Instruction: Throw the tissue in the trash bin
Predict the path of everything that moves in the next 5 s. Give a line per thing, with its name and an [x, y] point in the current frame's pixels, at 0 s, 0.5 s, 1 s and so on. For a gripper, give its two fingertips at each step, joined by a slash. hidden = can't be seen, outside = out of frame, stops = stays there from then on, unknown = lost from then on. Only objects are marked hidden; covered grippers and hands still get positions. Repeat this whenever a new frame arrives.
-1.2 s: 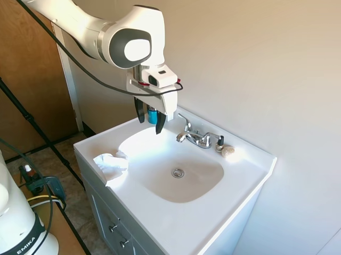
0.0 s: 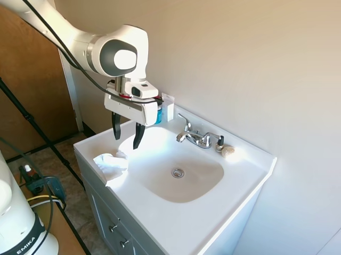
crumpled white tissue: [112, 167] [112, 167] [112, 167] [112, 167] [112, 166] [113, 152] [104, 129] [95, 110] [97, 116] [99, 123] [100, 126]
gripper: [136, 146]/[119, 138] [128, 160]/[113, 152] [128, 167]/[112, 159] [126, 169]/[113, 161] [124, 167]/[117, 162] [125, 153]/[124, 153] [107, 119]/[107, 119] [100, 106]/[100, 106] [101, 117]/[101, 117] [105, 122]/[105, 122] [108, 122]/[105, 122]

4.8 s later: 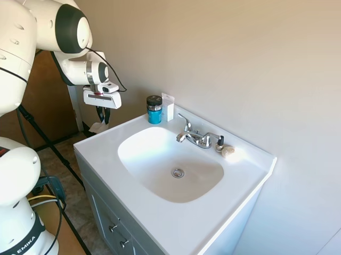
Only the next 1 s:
gripper: [107, 122]/[105, 122] [110, 121]/[103, 120] [114, 108]/[102, 106]

